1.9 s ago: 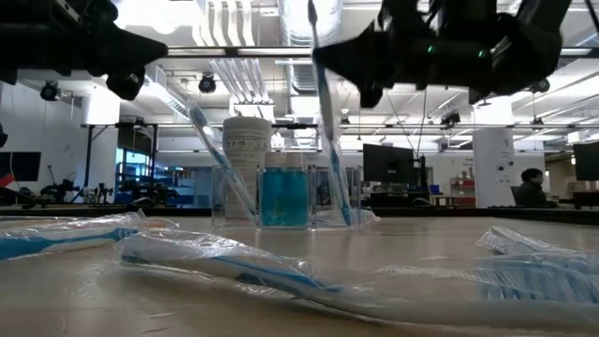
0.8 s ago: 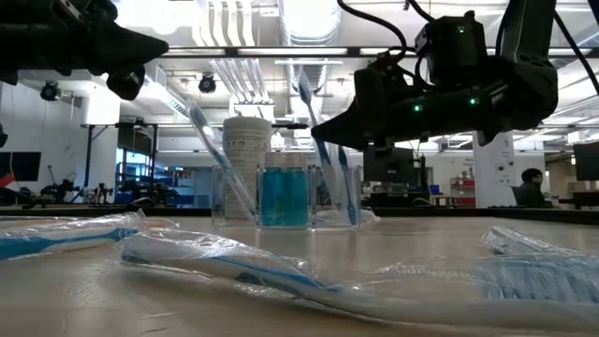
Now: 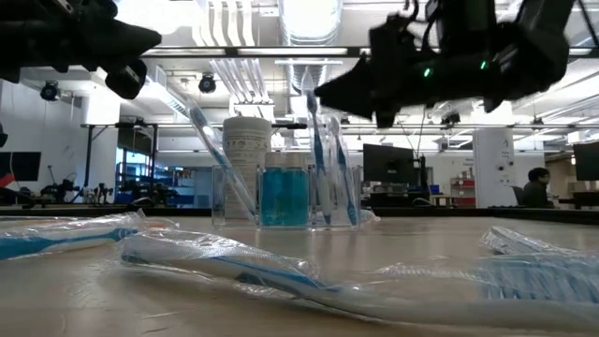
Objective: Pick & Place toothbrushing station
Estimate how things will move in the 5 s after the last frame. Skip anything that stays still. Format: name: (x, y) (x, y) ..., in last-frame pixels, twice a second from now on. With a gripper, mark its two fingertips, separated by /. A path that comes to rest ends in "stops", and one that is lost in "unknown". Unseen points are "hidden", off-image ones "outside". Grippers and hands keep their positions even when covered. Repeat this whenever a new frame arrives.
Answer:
wrapped blue and white toothbrush: (318, 150) (320, 168) stops
wrapped orange toothbrush: (98, 225) (98, 225) (98, 225) (93, 222) (89, 221) (87, 220) (94, 128) (140, 91) (169, 93) (180, 93) (178, 92)
robot's left gripper: (164, 52)/(164, 51) (132, 109)/(132, 108) (35, 174)/(31, 171) (7, 210)/outside outside outside (40, 121)/(39, 121) (94, 86)/(94, 86) (133, 84)/(133, 84) (138, 88)/(138, 88) (151, 68)/(144, 69)
robot's right gripper: (314, 92)/(319, 101) (386, 54)/(380, 65) (395, 79)/(386, 89) (359, 79)/(352, 87) (348, 92)/(341, 98) (345, 85)/(338, 91) (315, 37)/(305, 44) (223, 55)/(223, 56) (203, 102)/(212, 96) (210, 101)/(211, 100) (210, 102)/(211, 102)

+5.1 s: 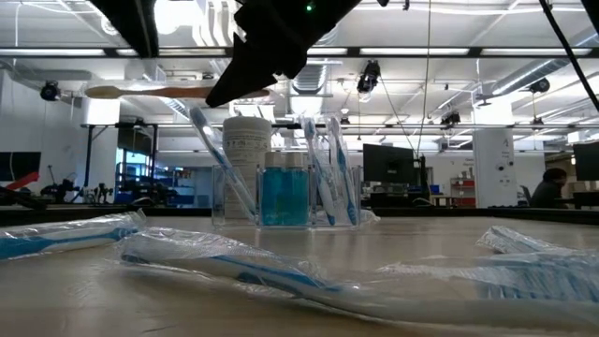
wrapped orange toothbrush: (178, 92) (255, 29) (363, 4) (364, 5) (364, 4) (363, 3) (340, 2) (273, 3) (225, 70) (229, 109) (235, 141)
robot's left gripper: (152, 50)/(144, 51) outside (212, 1)/outside outside outside outside outside outside (230, 45)/(231, 44) (238, 88)/(240, 87) (242, 122)/(244, 121)
robot's right gripper: (212, 103)/(212, 103) (275, 22)/(275, 23) outside outside outside outside outside (344, 14)/(336, 29) (375, 23)/(364, 38) stops

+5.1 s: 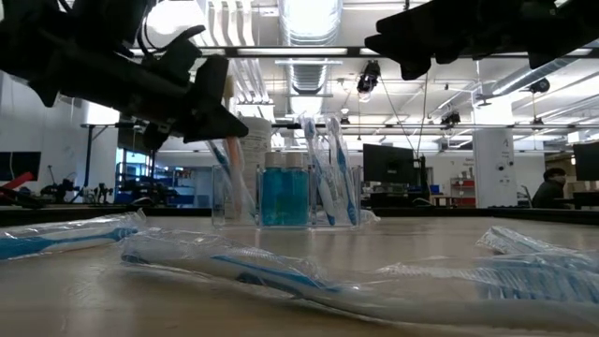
wrapped orange toothbrush: (236, 148) (224, 157) (217, 157) stops
robot's left gripper: (244, 127)/(246, 126) (245, 111)/(254, 104) (225, 41)/(233, 26) outside outside outside outside outside (89, 6)/(86, 4) (89, 5)/(86, 3) (85, 29)/(83, 27)
robot's right gripper: (376, 28)/(365, 42) (376, 28)/(365, 42) (376, 31)/(366, 45) (377, 36)/(366, 50) (375, 43)/(366, 57) (367, 115)/(374, 120) (365, 185)/(370, 190) (355, 218)/(362, 218) (352, 196)/(358, 193) (349, 214)/(356, 209) (362, 223)/(364, 221)

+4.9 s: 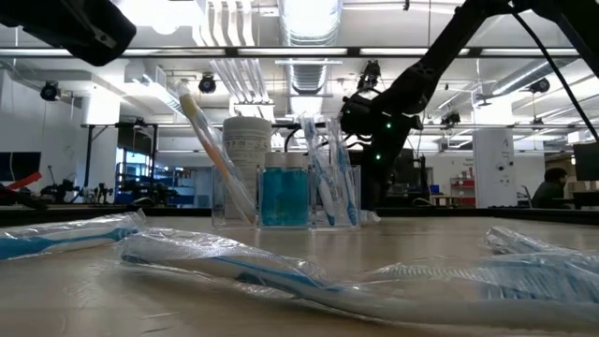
wrapped purple toothbrush: hidden (341, 178) (345, 74) (334, 17) (295, 40) (279, 42) (280, 43) (277, 39) (267, 29) (246, 12) (258, 4)
robot's left gripper: (85, 24)/(83, 23) (87, 17)/(85, 15) outside outside (213, 14)/outside (239, 41)/(235, 33) (242, 45)/(241, 44) (241, 52)/(240, 52) (240, 53)/(240, 53) (226, 31)/(226, 31) (260, 12)/(261, 10)
robot's right gripper: (360, 226)/(363, 223) (370, 193)/(371, 193) (365, 76)/(365, 76) (374, 25)/(373, 24) (341, 63)/(340, 62) (330, 48)/(329, 47) (331, 52)/(331, 51) (331, 51)/(329, 46) outside outside outside

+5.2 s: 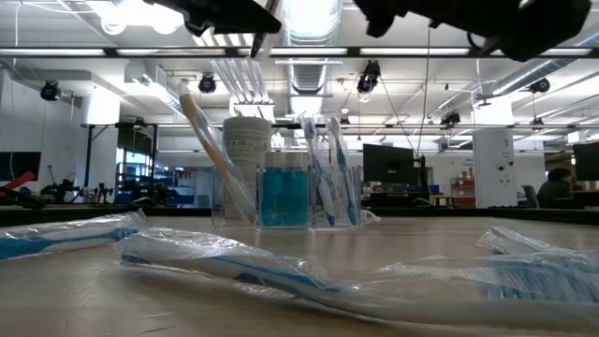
wrapped purple toothbrush: (271, 4) (289, 8) (292, 9) (298, 11) (312, 53) (326, 95) (331, 130) (327, 151) (327, 157) stops
robot's left gripper: (274, 21)/(275, 20) (286, 31)/(288, 30) (287, 33)/(289, 32) (285, 29)/(290, 27) outside outside outside outside outside stops
robot's right gripper: outside outside outside outside (340, 21)/(340, 21) (331, 62)/(331, 62) (319, 101)/(319, 101) (315, 133)/(316, 134) (317, 139)/(320, 141) (338, 107)/(340, 111) (403, 139)/(401, 140)

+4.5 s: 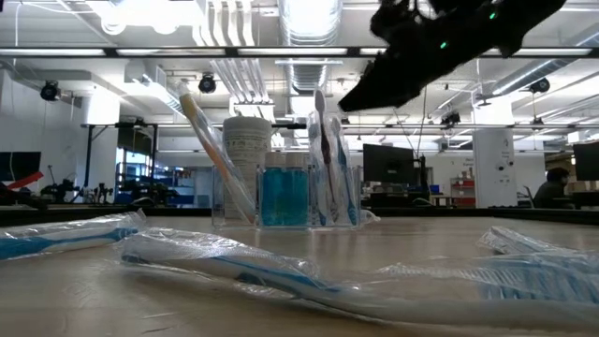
wrapped blue and white toothbrush: (339, 217) (339, 217) (339, 217) (339, 217) (348, 217) (356, 217) (365, 217) (399, 201) (412, 208) (418, 219) (421, 218)
robot's right gripper: (338, 107)/(340, 111) (403, 139)/(401, 140) (390, 190)/(386, 183) (375, 209)/(373, 202) (368, 220)/(368, 213) (369, 219)/(369, 218) (409, 221)/(409, 221) (454, 172)/(453, 172) (457, 152)/(455, 153) (410, 208)/(409, 201) (418, 242)/(415, 237)

